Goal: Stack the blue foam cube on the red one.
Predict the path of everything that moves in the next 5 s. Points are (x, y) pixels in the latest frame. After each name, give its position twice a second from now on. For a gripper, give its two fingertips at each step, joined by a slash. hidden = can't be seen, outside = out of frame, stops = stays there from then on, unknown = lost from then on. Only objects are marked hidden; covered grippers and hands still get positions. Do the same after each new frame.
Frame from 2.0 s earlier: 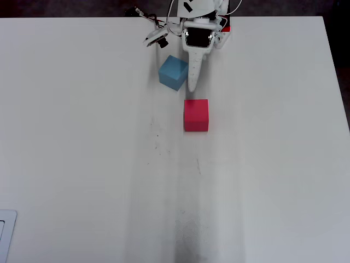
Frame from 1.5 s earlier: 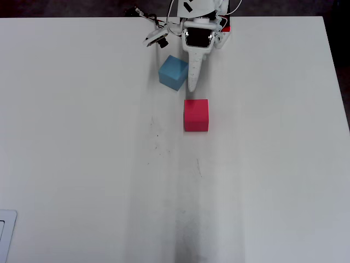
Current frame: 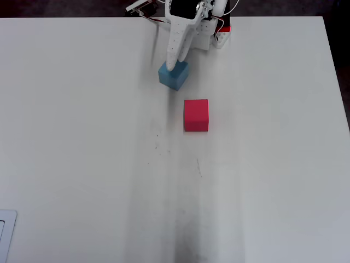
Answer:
blue foam cube: (174, 73) (174, 73) (174, 73) (174, 73) (174, 73) (174, 73) (174, 73) (173, 72) (174, 75) (175, 80) (185, 85)
white robot gripper: (170, 71)/(181, 61) (178, 70)/(167, 53) (188, 67)/(165, 50) (190, 70)/(164, 53) (184, 77)/(161, 60) (185, 77)/(162, 62) (185, 80)/(161, 64) (183, 79)/(163, 64) (180, 84)/(169, 67) (177, 91)/(176, 71) (184, 98)/(185, 77)

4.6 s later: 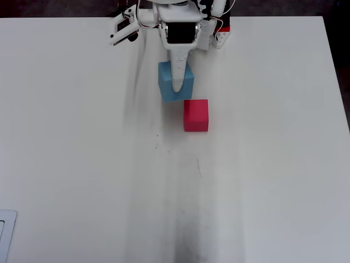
blue foam cube: (176, 81) (187, 86) (194, 98) (193, 100) (194, 101) (192, 102) stops
white robot gripper: (177, 92)/(178, 72) (186, 99)/(187, 78) (194, 111)/(193, 90) (192, 113)/(192, 93) (192, 115)/(192, 94) (191, 116)/(191, 95) (188, 118)/(189, 97) (188, 117)/(189, 97) (188, 118)/(189, 97) (189, 119)/(190, 92) (196, 100)/(196, 79)

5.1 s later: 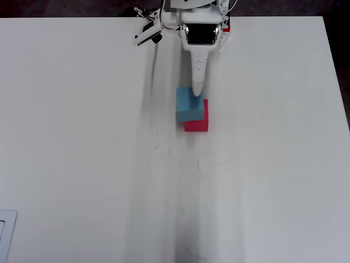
white robot gripper: (197, 96)/(197, 77) (194, 78)/(194, 73) (191, 81)/(192, 77) (188, 89)/(189, 85) (189, 93)/(190, 88) stops

